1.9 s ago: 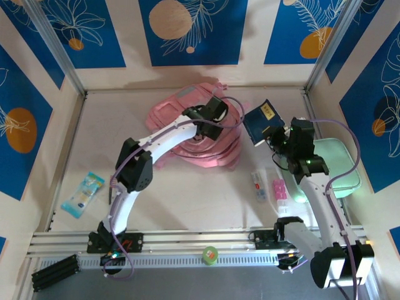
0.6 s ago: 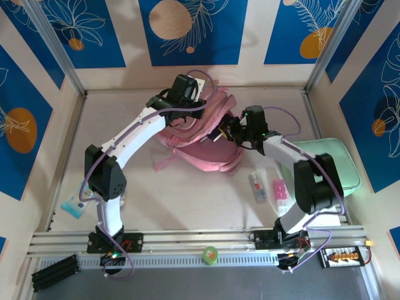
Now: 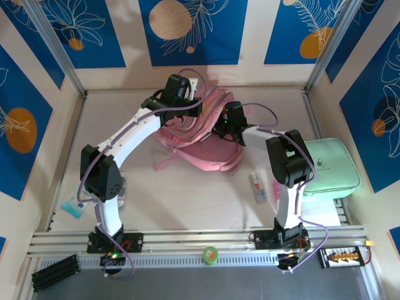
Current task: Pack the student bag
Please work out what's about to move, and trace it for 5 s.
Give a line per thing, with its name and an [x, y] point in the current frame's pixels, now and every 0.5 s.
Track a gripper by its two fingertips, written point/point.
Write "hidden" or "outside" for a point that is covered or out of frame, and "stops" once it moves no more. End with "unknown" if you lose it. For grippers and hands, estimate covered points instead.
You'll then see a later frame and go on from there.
pink backpack: [198, 129] [198, 129] [198, 129] [198, 129] [198, 129] [193, 126] [191, 121] [193, 121] stops
robot's left gripper: [200, 106]/[200, 106] [200, 107]/[200, 107] [192, 121]/[205, 121] [152, 146]/[162, 137] [161, 142]/[165, 138] [159, 138]/[160, 137] [161, 135]/[161, 134] [167, 134]/[167, 134] stops
robot's right gripper: [206, 122]/[207, 124] [222, 126]/[227, 135] [242, 133]/[252, 145] [227, 145]/[242, 156] [223, 150]/[236, 159] [223, 152]/[227, 154] [222, 128]/[233, 132] [199, 146]/[208, 146] [187, 147]/[192, 147] [188, 147]/[193, 147] [188, 152]/[193, 152]

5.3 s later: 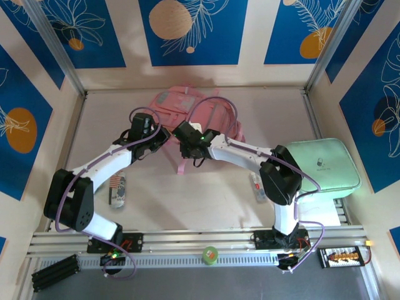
pink backpack: [195, 122] [195, 122] [195, 122] [196, 122] [196, 122] [195, 122] [193, 122] [189, 123] stops
robot's left gripper: [169, 135]/[169, 135] [168, 135]/[169, 135] [168, 137]/[168, 137] [168, 137]/[168, 137] [167, 137]/[167, 137] [165, 139]/[165, 139] [149, 135]/[157, 127] [152, 151]/[160, 139] [164, 153]/[170, 143] [166, 152]/[167, 150] [166, 151]/[166, 151]
robot's right gripper: [189, 150]/[194, 149] [189, 147]/[191, 147] [210, 155]/[211, 155] [213, 153]/[217, 153] [220, 154]/[221, 154] [221, 156]/[221, 156] [193, 159]/[194, 159] [177, 156]/[178, 156] [176, 157]/[177, 157] [179, 160]/[179, 160] [207, 159]/[207, 159]

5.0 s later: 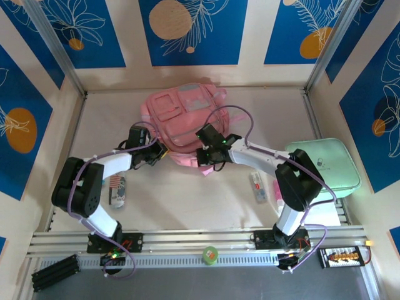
robot's left gripper: [166, 151]/[166, 151] [166, 152]/[166, 151] [166, 152]/[166, 152] [166, 152]/[167, 151] [146, 148]/[153, 142] [134, 152]/[144, 144] [146, 155]/[154, 149] [144, 156]/[150, 153] [148, 155]/[148, 155] stops
robot's right gripper: [204, 159]/[204, 159] [212, 157]/[215, 157] [214, 155]/[214, 155] [225, 152]/[225, 152] [195, 172]/[195, 172] [168, 166]/[168, 166] [168, 168]/[168, 168] [169, 169]/[169, 169] [177, 170]/[178, 170] [190, 166]/[191, 166] [188, 169]/[190, 169]

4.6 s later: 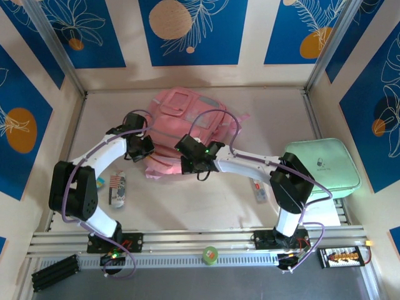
robot's left gripper: [149, 153]/[149, 153] [149, 152]/[149, 152] [148, 152]/[149, 152] [148, 153]/[148, 152] [145, 153]/[146, 153] [146, 153]/[146, 153] [149, 156]/[150, 155] [149, 144]/[166, 143] [170, 141]/[181, 154] [176, 143]/[179, 155] [182, 139]/[182, 140]
robot's right gripper: [191, 165]/[192, 165] [188, 170]/[192, 169] [185, 166]/[190, 165] [187, 167]/[187, 167] [207, 162]/[207, 162] [221, 149]/[221, 149] [225, 144]/[232, 144] [225, 142]/[242, 143] [229, 141]/[248, 145] [232, 142]/[250, 147] [229, 141]/[245, 147]

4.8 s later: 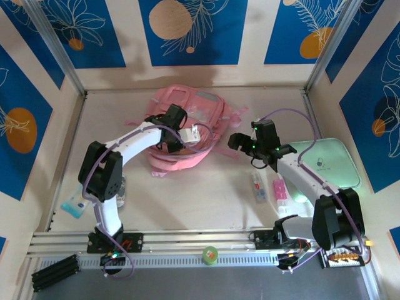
pink backpack: [187, 127] [184, 132] [181, 136] [180, 137] [180, 137] [180, 137] [180, 137] [181, 137] [183, 135] stops
robot's left gripper: [180, 143]/[181, 146] [178, 139]/[178, 139] [173, 141]/[173, 141] [173, 140]/[173, 140] [173, 141]/[173, 141] [173, 141]/[173, 141] [173, 141]/[173, 141] [175, 139]/[175, 139] [181, 140]/[181, 140] [184, 137]/[185, 138] [184, 137]/[184, 137]
robot's right gripper: [233, 141]/[250, 147] [218, 130]/[232, 136] [204, 123]/[214, 129] [202, 131]/[208, 133] [205, 133]/[209, 134] [206, 135]/[211, 136] [210, 137]/[210, 137] [205, 145]/[205, 145] [191, 158]/[191, 158] [196, 157]/[201, 156] [205, 139]/[212, 146]

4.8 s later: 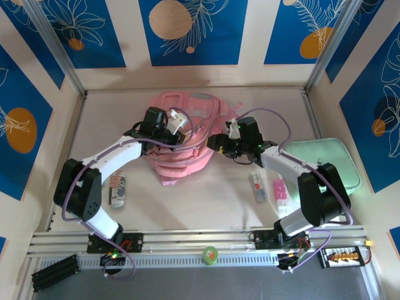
robot's left gripper: [184, 137]/[184, 137] [185, 137]/[185, 138] [185, 138]/[186, 139] [175, 139]/[185, 144] [182, 155]/[192, 156] [185, 155]/[191, 155] [186, 153]/[187, 152] [179, 156]/[180, 156] stops
robot's right gripper: [206, 144]/[215, 148] [199, 131]/[206, 140] [194, 128]/[200, 137] [190, 136]/[193, 139] [189, 138]/[192, 140] [189, 137]/[191, 139] [190, 135]/[192, 137] [192, 135]/[193, 137] [193, 135]/[194, 137] stops

